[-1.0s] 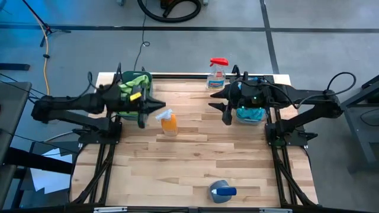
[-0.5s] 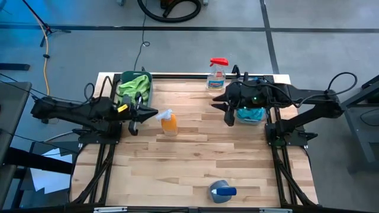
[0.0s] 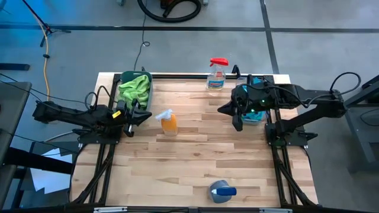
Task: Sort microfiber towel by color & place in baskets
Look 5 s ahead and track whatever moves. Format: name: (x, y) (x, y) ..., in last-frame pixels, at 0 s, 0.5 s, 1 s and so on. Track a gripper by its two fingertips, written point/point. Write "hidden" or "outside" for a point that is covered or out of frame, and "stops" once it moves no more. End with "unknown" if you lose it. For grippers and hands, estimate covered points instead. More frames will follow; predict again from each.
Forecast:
robot's left gripper: (152, 114)/(152, 114) (150, 115)/(150, 115) (152, 118)/(152, 118) (152, 118)/(152, 118) (152, 118)/(152, 118) (152, 118)/(152, 118) (152, 118)/(152, 118) (146, 114)/(146, 114) (146, 117)/(146, 117) (149, 123)/(149, 123) (149, 123)/(149, 123)
robot's right gripper: (217, 110)/(218, 110) (227, 114)/(227, 114) (228, 122)/(228, 122) (235, 121)/(235, 121) (238, 125)/(238, 125) stops

